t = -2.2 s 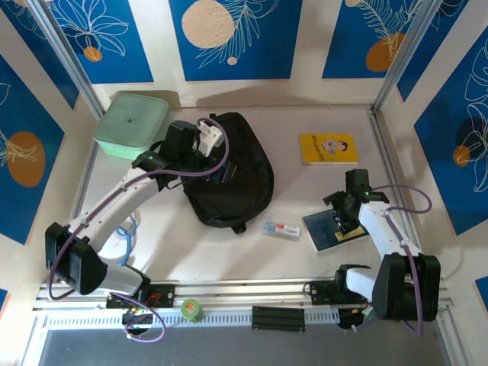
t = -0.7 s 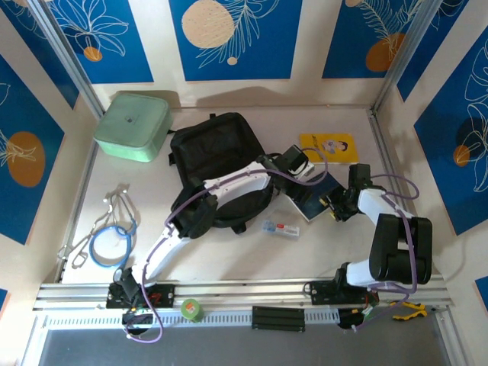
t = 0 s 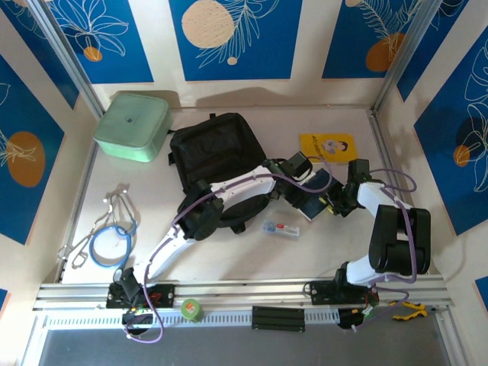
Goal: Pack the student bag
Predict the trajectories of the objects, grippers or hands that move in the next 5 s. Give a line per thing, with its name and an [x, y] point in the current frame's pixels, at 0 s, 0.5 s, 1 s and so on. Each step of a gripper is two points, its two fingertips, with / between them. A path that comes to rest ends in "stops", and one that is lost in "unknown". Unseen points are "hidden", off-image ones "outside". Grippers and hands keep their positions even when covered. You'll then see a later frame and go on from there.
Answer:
dark blue book: [316, 194] [315, 192] [317, 191] [309, 178] [269, 162] [237, 155] [235, 155] [233, 151] [227, 141] [221, 131] [238, 133]
robot's left gripper: [288, 190]/[300, 203] [290, 193]/[300, 203] [290, 192]/[300, 203] [281, 156]/[300, 164] [223, 159]/[244, 156] [221, 155]/[233, 152] [220, 153]/[225, 153] [215, 152]/[216, 152] [209, 136]/[210, 135] [209, 136]/[210, 134] [204, 136]/[205, 134]
robot's right gripper: [324, 201]/[329, 207] [321, 196]/[325, 200] [320, 200]/[321, 201] [323, 183]/[324, 183] [272, 164]/[273, 165] [249, 156]/[250, 156] [251, 164]/[251, 164] [251, 159]/[264, 166] [237, 161]/[247, 180] [234, 146]/[238, 166] [232, 139]/[233, 148]

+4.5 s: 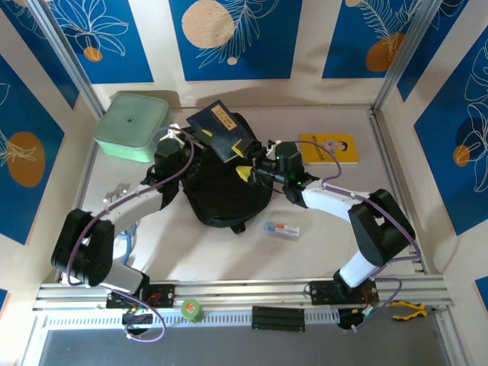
dark blue book: [221, 131] [239, 133] [256, 136] [274, 141] [287, 147] [292, 148] [299, 148] [305, 151] [309, 164] [280, 187] [256, 184]
robot's left gripper: [209, 136]/[210, 134] [204, 136]/[205, 134] [202, 142]/[208, 133] [201, 180]/[221, 181] [220, 205]/[230, 222] [228, 208]/[232, 219] [228, 210]/[229, 216] [227, 198]/[227, 199] [218, 163]/[219, 163] [225, 156]/[225, 156] [232, 155]/[233, 155]
robot's right gripper: [235, 147]/[239, 166] [232, 140]/[233, 149] [245, 141]/[246, 143] [289, 145]/[290, 147] [302, 154]/[303, 155] [303, 155]/[304, 156] [304, 156]/[305, 157] [318, 157]/[319, 158] [325, 169]/[326, 170] [297, 193]/[298, 195] [279, 189]/[280, 190]

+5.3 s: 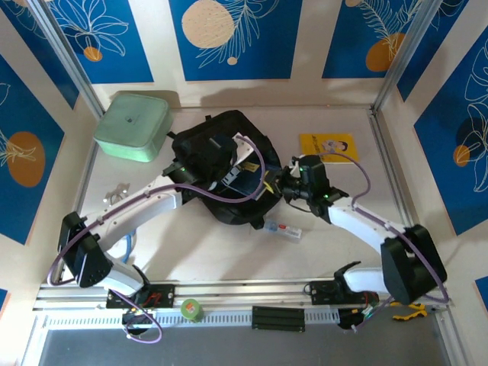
dark blue book: [245, 178] [228, 170] hidden hidden hidden hidden hidden hidden hidden hidden hidden
yellow book: [329, 149] [329, 149] [329, 149] [329, 149] [329, 149] [329, 149] [329, 149] [329, 149] [325, 159] [319, 176] [317, 180]
robot's left gripper: [233, 154]/[233, 155] [232, 154]/[232, 154] [229, 152]/[229, 153] [228, 153]/[229, 153] [222, 169]/[223, 169] [226, 174]/[248, 185] [221, 174]/[245, 179] [220, 177]/[244, 181] [223, 178]/[248, 182] [227, 177]/[251, 181] [231, 177]/[254, 180]
robot's right gripper: [263, 178]/[264, 180] [250, 173]/[251, 175] [233, 167]/[238, 173] [236, 174]/[242, 180] [261, 157]/[270, 165] [304, 161]/[319, 172] [301, 138]/[315, 152] [294, 136]/[308, 150] [300, 157]/[313, 171] [312, 185]/[325, 201] [310, 160]/[324, 172]

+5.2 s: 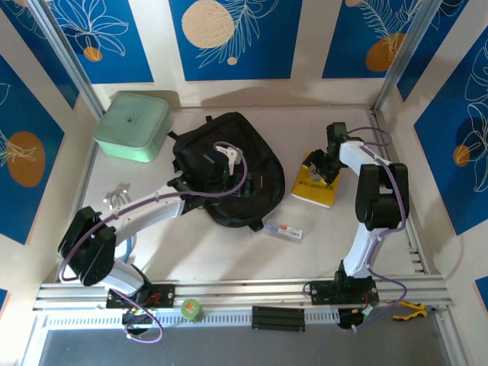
yellow book: [317, 180] [317, 186] [316, 193] [316, 194] [316, 194] [315, 193] [317, 192] [321, 183] [309, 163] [292, 161] [274, 159]
robot's left gripper: [234, 176]/[257, 179] [254, 171]/[276, 175] [296, 182]/[312, 189] [294, 193]/[303, 198] [293, 195]/[303, 200] [293, 196]/[303, 201] [293, 195]/[304, 201] [287, 165]/[305, 174] [248, 163]/[268, 161] [251, 163]/[263, 155] [251, 160]/[256, 156]
robot's right gripper: [307, 168]/[321, 179] [307, 191]/[319, 201] [337, 188]/[347, 201] [332, 197]/[339, 205] [328, 198]/[334, 206] [328, 193]/[333, 198] [331, 195]/[331, 195] [339, 180]/[339, 180] [312, 160]/[313, 160] [285, 163]/[285, 163] [285, 160]/[285, 160]

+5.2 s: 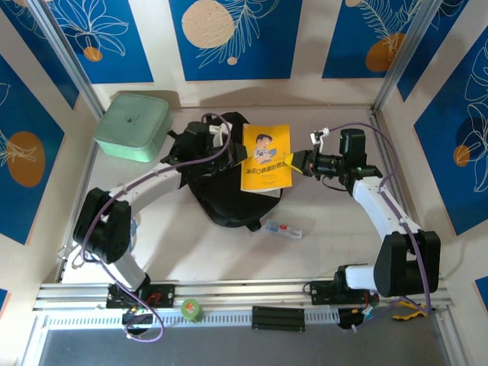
yellow book: [266, 159] [254, 153] [238, 133] [237, 129] [241, 132] [274, 136] [300, 141] [305, 145] [306, 147] [313, 149] [319, 152]
robot's left gripper: [251, 156]/[252, 155] [237, 150]/[238, 149] [224, 132]/[224, 131] [225, 132]/[225, 131] [223, 138]/[224, 134] [226, 169]/[244, 162] [251, 193]/[267, 206] [242, 201]/[251, 214] [244, 208]/[248, 215] [243, 206]/[247, 216] [245, 201]/[247, 205]
robot's right gripper: [285, 161]/[285, 161] [282, 157]/[290, 171] [253, 145]/[257, 166] [248, 135]/[249, 149] [252, 142]/[252, 144] [283, 144]/[284, 147] [315, 150]/[316, 152] [314, 153]/[315, 156] [315, 155]/[316, 157] [323, 157]/[324, 159] [327, 159]/[328, 162]

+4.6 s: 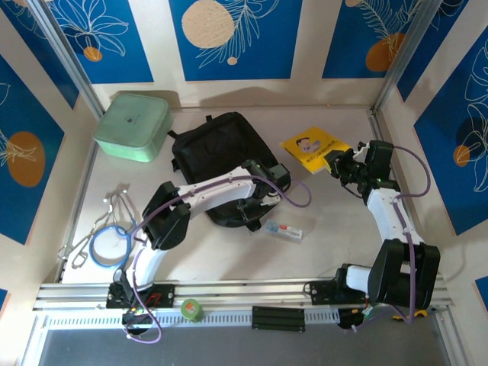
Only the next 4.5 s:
yellow book: [315, 149] [321, 153] [334, 158] [286, 176] [266, 176] [245, 171] [228, 165] [226, 164] hidden hidden
robot's left gripper: [242, 204]/[247, 215] [245, 198]/[246, 200] [236, 174]/[236, 175] [237, 155]/[238, 155] [242, 154]/[242, 154] [244, 154]/[244, 155] [245, 155]/[245, 155] [245, 156]/[246, 156] [245, 163]/[259, 174] [196, 168]/[216, 168]
robot's right gripper: [324, 157]/[325, 159] [329, 160]/[330, 162] [342, 166]/[343, 169] [311, 178]/[312, 180] [278, 180]/[279, 182] [258, 179]/[260, 181] [239, 170]/[241, 172] [242, 173]/[249, 183] [283, 165]/[293, 177] [299, 167]/[313, 178]

